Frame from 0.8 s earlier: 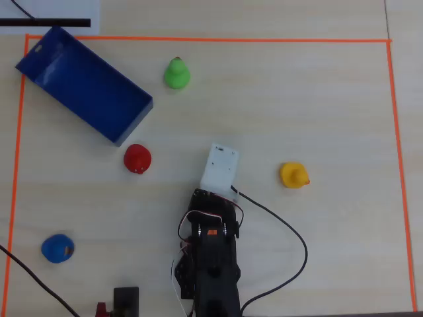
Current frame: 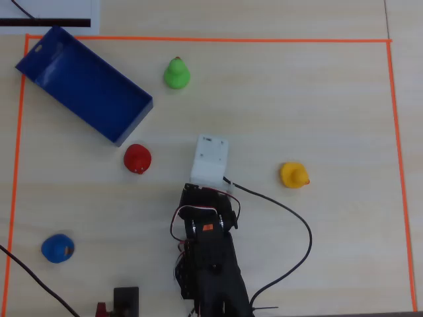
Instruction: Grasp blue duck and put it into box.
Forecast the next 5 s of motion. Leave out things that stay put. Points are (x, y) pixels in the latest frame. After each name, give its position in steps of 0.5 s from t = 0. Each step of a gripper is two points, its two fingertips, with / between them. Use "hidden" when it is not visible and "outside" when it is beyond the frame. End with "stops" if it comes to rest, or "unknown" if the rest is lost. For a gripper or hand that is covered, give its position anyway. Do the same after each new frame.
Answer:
gripper: (201, 190)/(201, 190) (138, 205)/(110, 211) (66, 240)/(29, 262) (64, 239)/(31, 261) (60, 227)/(24, 248) (86, 217)/(53, 233) (87, 233)/(53, 251) (88, 233)/(53, 249) (82, 237)/(46, 252) (83, 239)/(47, 254) (80, 239)/(72, 242)

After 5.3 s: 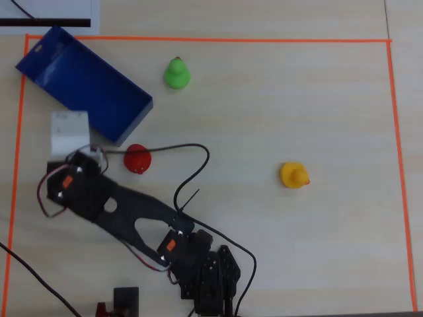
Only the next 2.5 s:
gripper: (81, 176)/(73, 176) (118, 105)/(111, 102) (117, 103)/(77, 89) (184, 146)/(184, 146) (201, 195)/(200, 195) (201, 195)/(198, 195)

